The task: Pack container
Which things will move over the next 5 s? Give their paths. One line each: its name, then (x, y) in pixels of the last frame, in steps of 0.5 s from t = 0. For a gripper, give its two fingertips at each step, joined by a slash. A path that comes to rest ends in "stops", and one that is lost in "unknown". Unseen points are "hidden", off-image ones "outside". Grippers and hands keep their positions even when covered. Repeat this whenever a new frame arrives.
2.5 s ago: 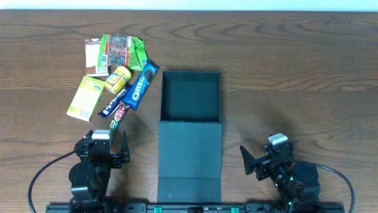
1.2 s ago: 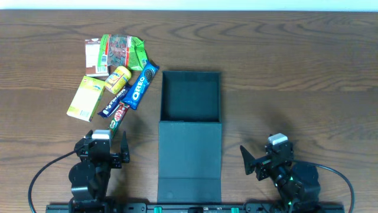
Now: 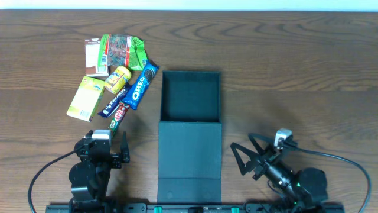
dark green box with hinged lid: (190, 136) (190, 136) (190, 136) (190, 136) (206, 134) (227, 123) (229, 108) (225, 93) (223, 83) stops
robot's right gripper: (233, 145)/(248, 135) (223, 114)/(241, 109) (209, 81)/(231, 75) (209, 93)/(227, 90) (230, 97)/(236, 97) (276, 90)/(277, 90) (277, 96)/(277, 96) (274, 99)/(274, 99) (279, 80)/(287, 102) (251, 92)/(280, 81) (244, 112)/(265, 95)

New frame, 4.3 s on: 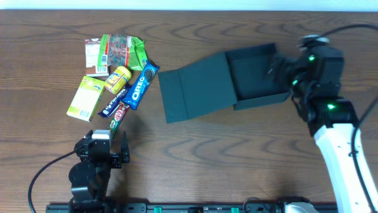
dark green box with hinged lid: (223, 83) (223, 83) (225, 84) (239, 76) (250, 68) (210, 79) (202, 83) (202, 85) (194, 78) (200, 73) (198, 74)
robot's right gripper: (269, 56)/(299, 64) (247, 110)/(269, 95) (246, 112)/(262, 96) (262, 103)/(266, 99) (227, 99)/(227, 99) (179, 99)/(179, 99) (178, 94)/(206, 95) (221, 102)/(236, 102) (223, 97)/(223, 97) (227, 94)/(227, 94) (225, 94)/(225, 94)

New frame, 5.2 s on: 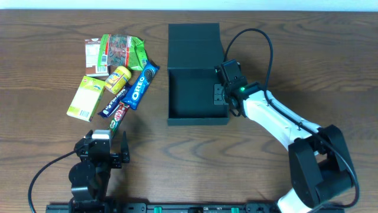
blue Oreo pack: (141, 85) (141, 85) (141, 85) (141, 85) (141, 85) (141, 85) (141, 85) (142, 85) (143, 79) (151, 62) (195, 69)
robot's left gripper: (95, 131)/(125, 133) (95, 131)/(125, 133) (116, 130)/(143, 136) (125, 120)/(148, 127) (127, 83)/(151, 93) (138, 77)/(160, 88) (133, 82)/(154, 92) (136, 86)/(151, 93) (140, 78)/(147, 81) (141, 52)/(149, 56) (198, 64)/(201, 72)
robot's right gripper: (219, 93)/(231, 94) (214, 63)/(245, 62) (216, 69)/(247, 67) (216, 69)/(248, 67) (216, 68)/(248, 64) (220, 67)/(253, 61) (220, 67)/(253, 61) (220, 67)/(253, 62) (225, 62)/(258, 57) (241, 55)/(273, 54) (268, 51)/(301, 55)

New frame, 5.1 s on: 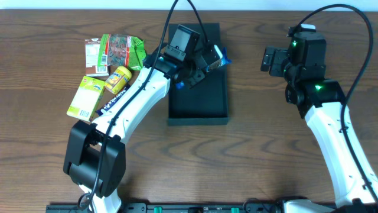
blue Oreo pack: (201, 70) (191, 84) (184, 92) (184, 95) (184, 95) (184, 95) (184, 95) (180, 95) stops
robot's left gripper: (199, 65)/(203, 73) (185, 84)/(193, 86) (177, 86)/(191, 87) (161, 72)/(161, 72) (155, 89)/(156, 89) (164, 88)/(164, 88) (169, 87)/(169, 87) (170, 85)/(171, 85) (170, 85)/(170, 85) (164, 81)/(164, 81) (133, 55)/(153, 59)
robot's right gripper: (269, 51)/(302, 55) (269, 51)/(302, 56) (267, 51)/(300, 55) (248, 60)/(248, 60) (202, 88)/(202, 88) (197, 92)/(197, 92) (199, 82)/(199, 82) (189, 85)/(189, 85) (183, 89)/(183, 89) (188, 89)/(189, 89) (190, 70)/(215, 65)

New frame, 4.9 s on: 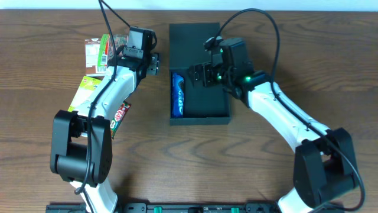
green candy bag: (122, 51) (122, 51) (122, 51) (119, 49) (118, 45) (118, 44) (118, 43) (117, 41) (122, 37) (134, 32) (161, 31)
robot's left gripper: (134, 57)/(154, 61) (133, 57)/(154, 66) (130, 57)/(150, 66) (135, 62)/(140, 65) (136, 51)/(136, 51) (130, 35)/(153, 46) (124, 46)/(145, 59) (120, 50)/(133, 58) (126, 55)/(127, 55) (136, 41)/(136, 41) (142, 21)/(143, 21)
robot's right gripper: (187, 71)/(212, 66) (196, 73)/(220, 69) (199, 72)/(224, 68) (199, 72)/(224, 68) (203, 70)/(228, 67) (206, 69)/(231, 66) (206, 69)/(231, 67) (206, 71)/(231, 68) (206, 71)/(231, 68) (207, 70)/(232, 68) (225, 64)/(250, 65)

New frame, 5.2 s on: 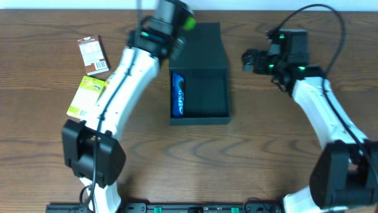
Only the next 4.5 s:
green candy bag: (174, 31) (215, 74) (209, 95) (204, 98) (203, 99) (203, 100) stops
robot's left gripper: (169, 36)/(170, 37) (206, 82)/(206, 83) (201, 101)/(202, 102) (197, 94)/(204, 105) (164, 59)/(164, 59) (159, 54)/(159, 54) (159, 54)/(160, 54) (159, 54)/(160, 54) (141, 51)/(167, 60) (102, 51)/(130, 62)
robot's right gripper: (245, 56)/(271, 60) (282, 48)/(310, 56) (281, 50)/(309, 57) (281, 51)/(305, 57) (230, 81)/(230, 81) (205, 112)/(205, 112) (203, 120)/(203, 120) (204, 116)/(204, 116) (203, 74)/(214, 67) (203, 68)/(227, 53)

